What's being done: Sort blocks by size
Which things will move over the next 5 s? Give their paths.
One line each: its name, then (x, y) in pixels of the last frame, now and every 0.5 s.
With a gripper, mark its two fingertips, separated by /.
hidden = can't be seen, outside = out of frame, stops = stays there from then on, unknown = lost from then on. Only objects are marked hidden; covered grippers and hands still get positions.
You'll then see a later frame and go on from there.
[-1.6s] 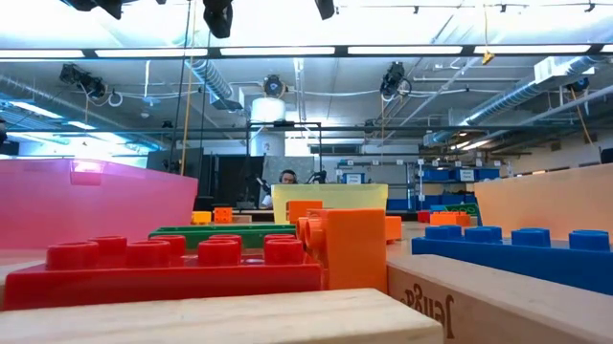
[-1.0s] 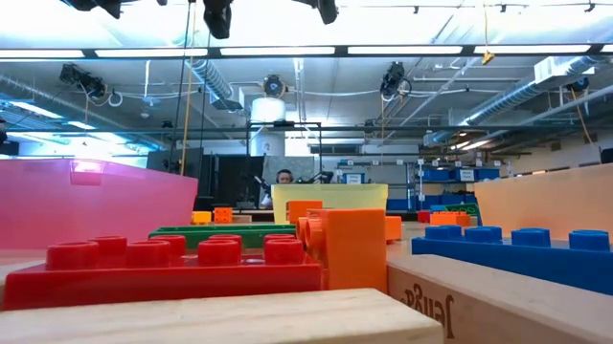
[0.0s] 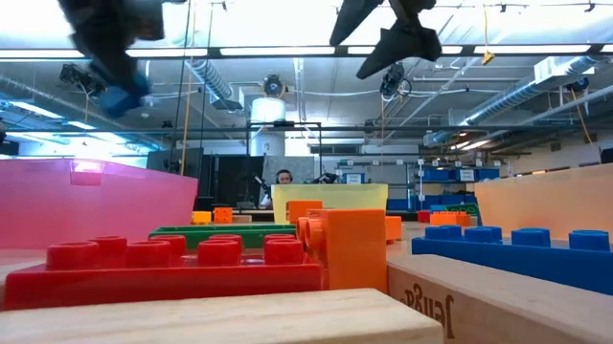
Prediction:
robot's left gripper: (137, 106)/(134, 95) (75, 162)/(74, 157) (39, 188)/(39, 184) (53, 188)/(54, 181) (115, 151)/(106, 137) (185, 112)/(177, 94) (215, 128)/(217, 115) (229, 116)/(240, 106) (200, 144)/(221, 135) (187, 191)/(206, 189) (175, 202)/(194, 204)
robot's right gripper: (336, 50)/(361, 81) (325, 51)/(352, 86) (324, 47)/(349, 82) (322, 46)/(348, 81) (318, 44)/(346, 80) (315, 64)/(343, 91) (349, 128)/(372, 139) (351, 134)/(366, 142) stops

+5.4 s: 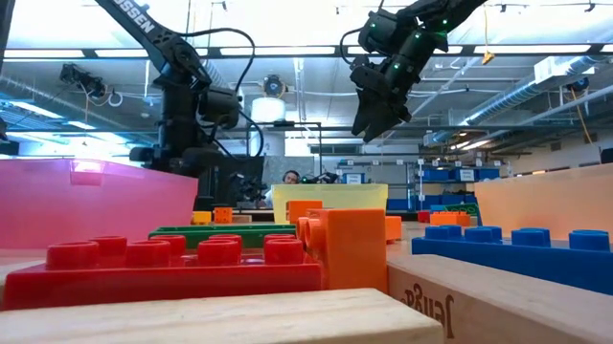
small blue toy brick: hidden hidden hidden hidden hidden hidden hidden (237, 165) (278, 118) (332, 74) (370, 64)
robot's left gripper: (165, 204)/(182, 207) (165, 207)/(182, 209) (162, 217)/(177, 221) (165, 224)/(179, 227) (171, 224)/(186, 227) (175, 224)/(186, 226) (190, 218)/(202, 217) (232, 172)/(243, 169) (281, 123)/(289, 111) (336, 83)/(345, 64) (393, 79)/(403, 55)
robot's right gripper: (353, 134)/(363, 141) (353, 134)/(363, 141) (353, 134)/(363, 141) (353, 134)/(363, 141) (353, 134)/(363, 141) (353, 134)/(363, 141) (362, 135)/(372, 142) (400, 97)/(413, 102) (439, 73)/(457, 77) (472, 91)/(482, 96) (449, 54)/(449, 69)

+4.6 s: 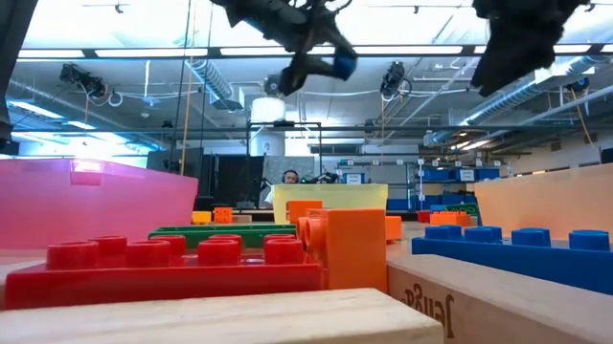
small blue toy brick: (344, 65) (376, 63) (402, 63) (402, 61) (403, 58) (406, 56) (420, 52) (471, 62) (556, 145) hidden hidden
robot's left gripper: (349, 75)/(359, 55) (402, 76)/(411, 52) (408, 72)/(417, 48) (409, 71)/(418, 47) (412, 67)/(421, 41) (410, 74)/(423, 39) (406, 66)/(414, 31) (375, 109)/(388, 82) (288, 98)/(304, 90) (261, 115)/(275, 108) (236, 94)/(248, 87)
robot's right gripper: (474, 88)/(481, 97) (447, 60)/(446, 71) (419, 56)/(420, 62) (395, 64)/(399, 66) (393, 64)/(395, 66) (392, 63)/(395, 64) (410, 60)/(414, 62) (466, 72)/(473, 78) (558, 160)/(575, 162) (581, 205)/(610, 208) (569, 204)/(609, 208)

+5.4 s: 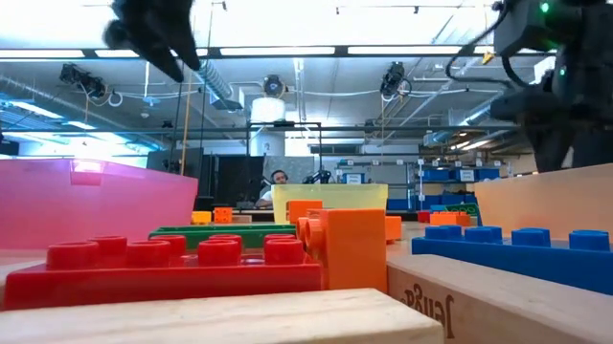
robot's left gripper: (183, 82)/(199, 72) (60, 92)/(87, 76) outside outside outside outside outside outside outside (87, 110)/(66, 98) (342, 81)/(358, 70)
robot's right gripper: (549, 187)/(578, 191) (498, 113)/(511, 120) (499, 112)/(509, 119) (496, 111)/(506, 118) (491, 109)/(501, 116) (489, 108)/(499, 116) (480, 104)/(491, 113) (479, 103)/(489, 112) (479, 102)/(489, 112) (469, 96)/(479, 107) (472, 98)/(482, 108)

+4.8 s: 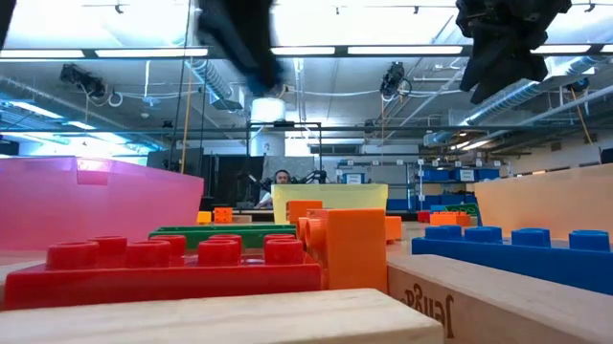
small blue toy brick: (267, 80) (387, 68) (387, 76) (380, 66) (373, 55) (378, 53) (409, 65) (487, 97) hidden hidden hidden
robot's left gripper: (266, 94)/(275, 87) (387, 75)/(400, 59) (387, 81)/(391, 61) (378, 69)/(379, 48) (378, 58)/(377, 37) (379, 68)/(380, 46) (382, 72)/(387, 49) (365, 100)/(378, 88) (361, 109)/(375, 95) (353, 81)/(369, 66) (271, 87)/(291, 73)
robot's right gripper: (465, 93)/(474, 104) (468, 97)/(478, 106) (438, 75)/(448, 81) (375, 63)/(388, 66) (356, 63)/(369, 65) (359, 65)/(365, 65) (391, 65)/(399, 67) (495, 128)/(509, 130) (536, 195)/(556, 195) (538, 202)/(567, 201) (509, 150)/(531, 158)

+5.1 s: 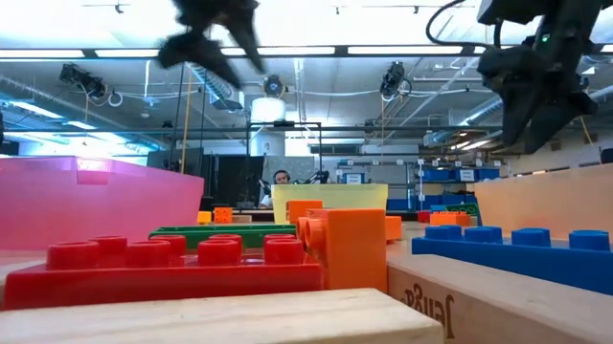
wooden Jenga block: hidden hidden hidden hidden hidden hidden hidden hidden (217, 91) (265, 131) (312, 172)
robot's left gripper: (242, 88)/(263, 73) (67, 69)/(87, 47) outside outside outside outside outside (8, 43)/(29, 23) (228, 95)/(238, 86) (282, 121)/(289, 114) (311, 175)/(317, 172)
robot's right gripper: (509, 145)/(529, 154) (512, 143)/(529, 152) (507, 139)/(523, 148) (506, 138)/(522, 148) (506, 138)/(521, 148) (505, 138)/(521, 148) (504, 137)/(519, 147) (492, 131)/(507, 143) (490, 134)/(507, 146) (479, 134)/(501, 146) (461, 131)/(485, 144)

